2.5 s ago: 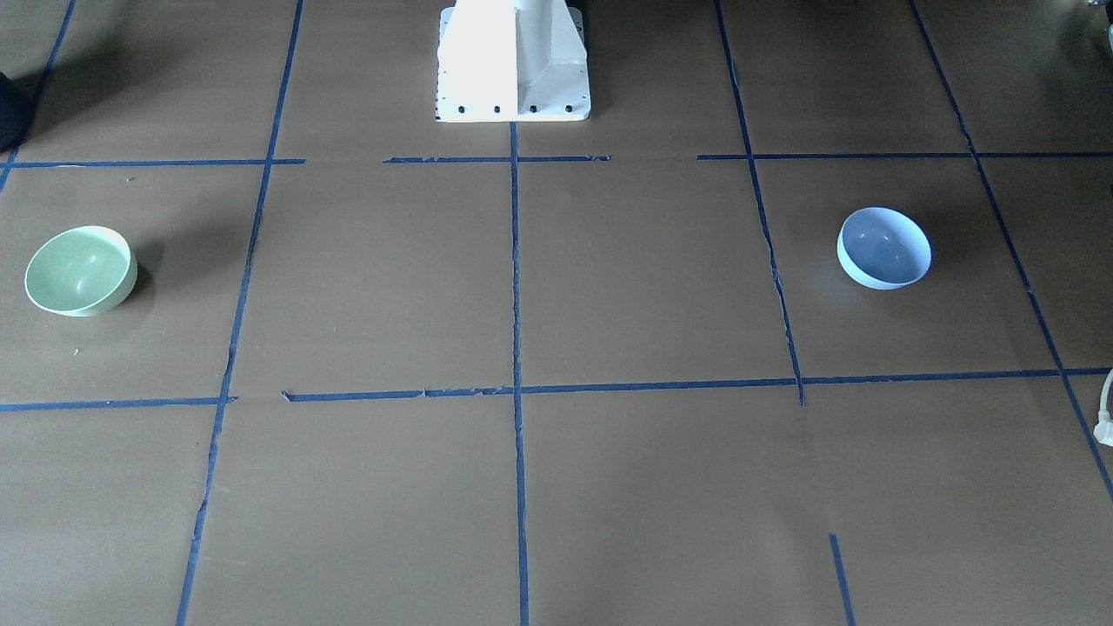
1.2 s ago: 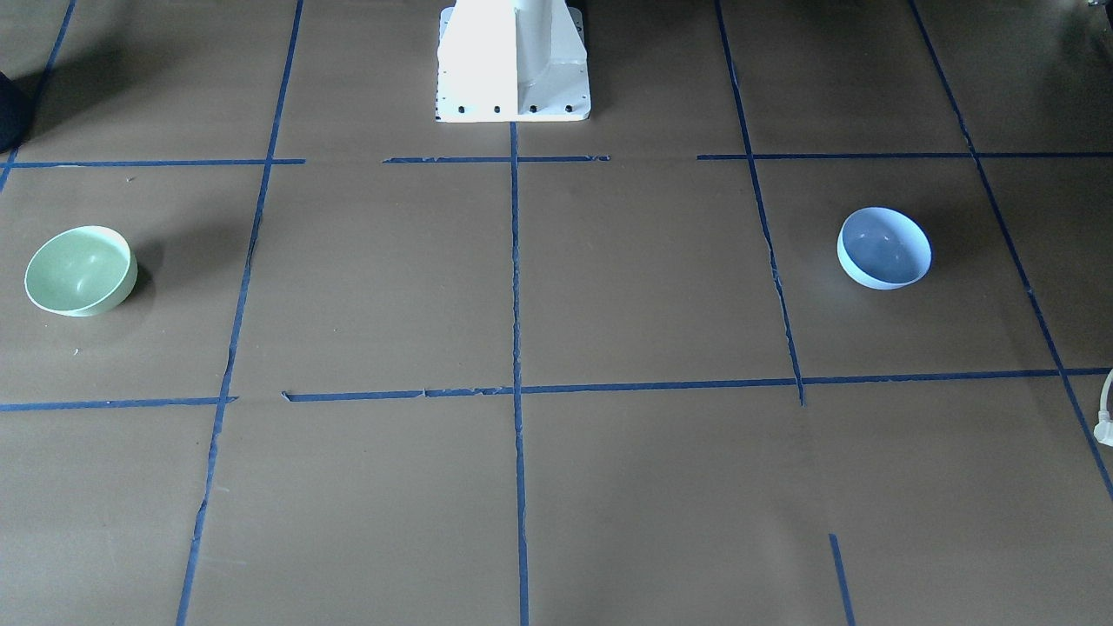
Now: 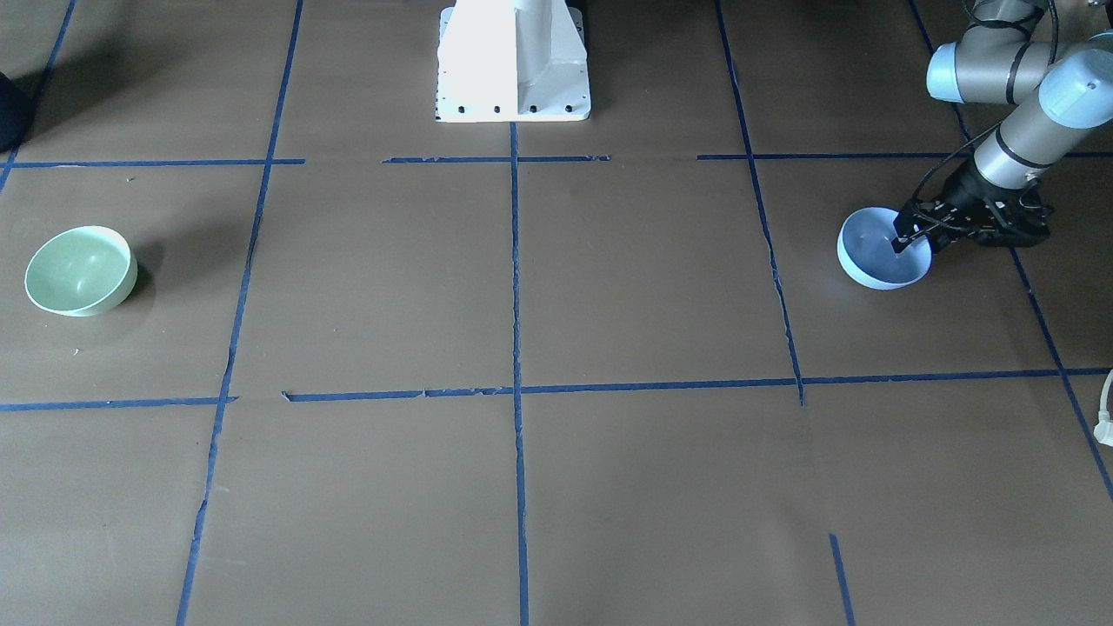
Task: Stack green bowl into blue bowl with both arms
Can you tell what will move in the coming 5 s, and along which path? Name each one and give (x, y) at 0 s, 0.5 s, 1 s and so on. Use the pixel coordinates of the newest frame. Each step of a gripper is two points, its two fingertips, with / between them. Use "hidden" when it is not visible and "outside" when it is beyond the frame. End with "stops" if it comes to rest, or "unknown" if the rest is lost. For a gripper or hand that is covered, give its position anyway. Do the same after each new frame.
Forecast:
blue bowl: (883, 249) (790, 249) (696, 250) (602, 255) (516, 272) stops
robot's left gripper: (929, 250)/(892, 249) (905, 250)/(901, 250) (828, 257)/(825, 257) (614, 252)/(611, 253) (558, 268)/(555, 268) (555, 267)/(546, 268) (651, 260)/(597, 258) (920, 291)/(856, 276) outside/(1105, 214) outside outside
robot's right gripper: outside outside outside outside outside outside outside outside outside outside (41, 265)/outside

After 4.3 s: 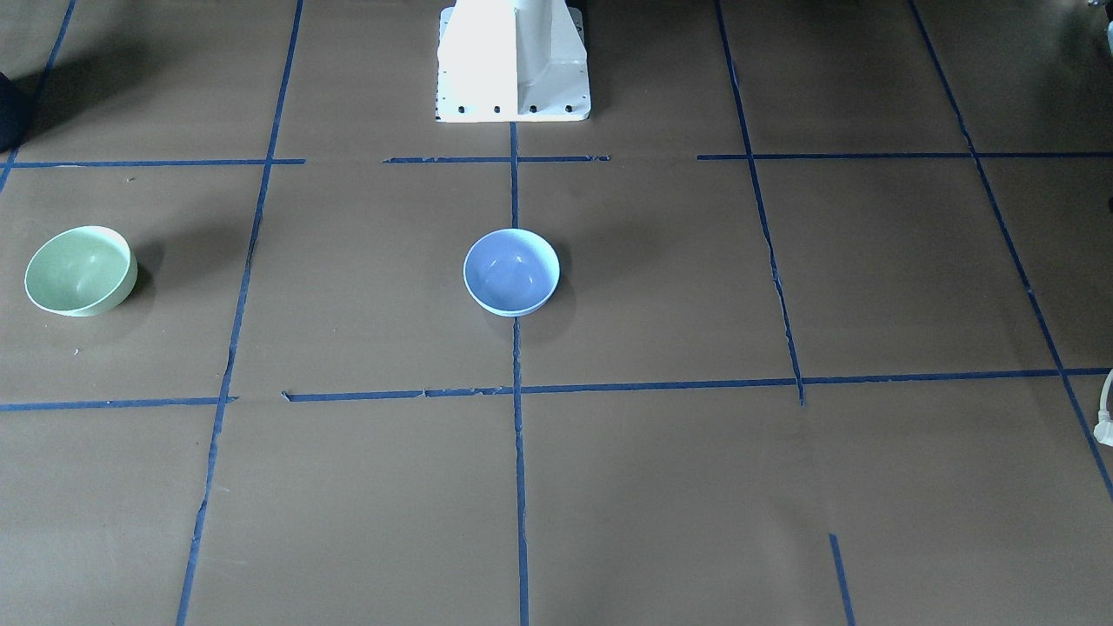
green bowl: (80, 271) (80, 271) (80, 271) (85, 271) (101, 273) (159, 287) (311, 268) (456, 251) (506, 257) (510, 262) (512, 267)
robot's right gripper: outside outside (77, 273)/(18, 282) (81, 286)/(55, 289) (83, 285)/(80, 286) (163, 297)/(160, 297) (362, 266)/(359, 266) (450, 247)/(448, 247) (472, 253)/(470, 252) (476, 262)/(473, 261) (480, 261)/(474, 259)

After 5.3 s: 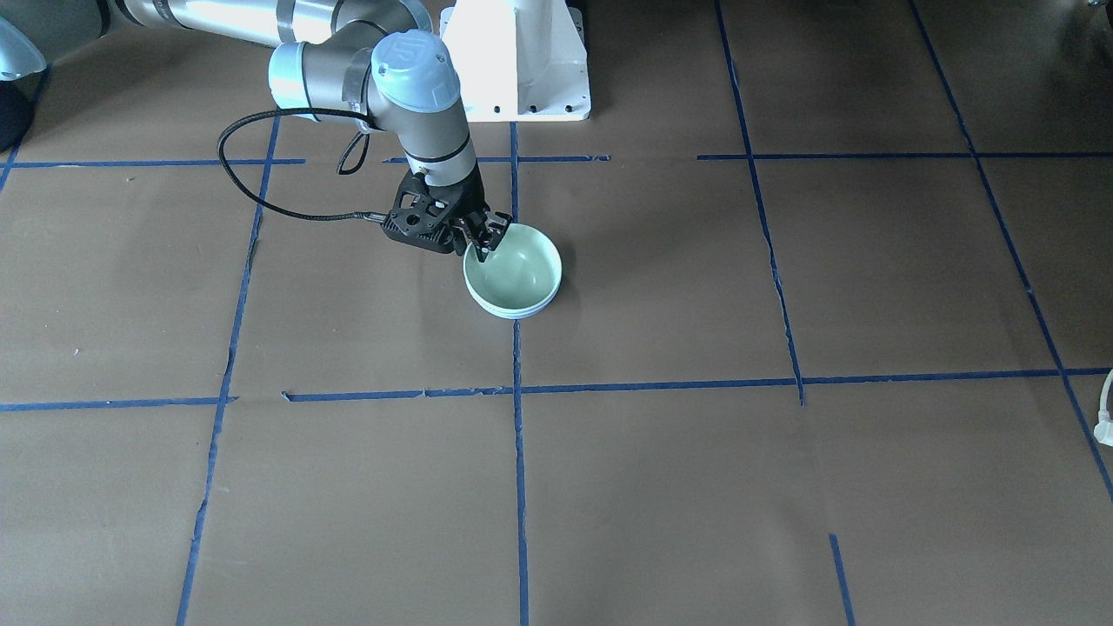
robot's right gripper: (485, 260)/(470, 256) (481, 268)/(424, 257) (316, 317)/(246, 312) (9, 317)/outside outside outside stops

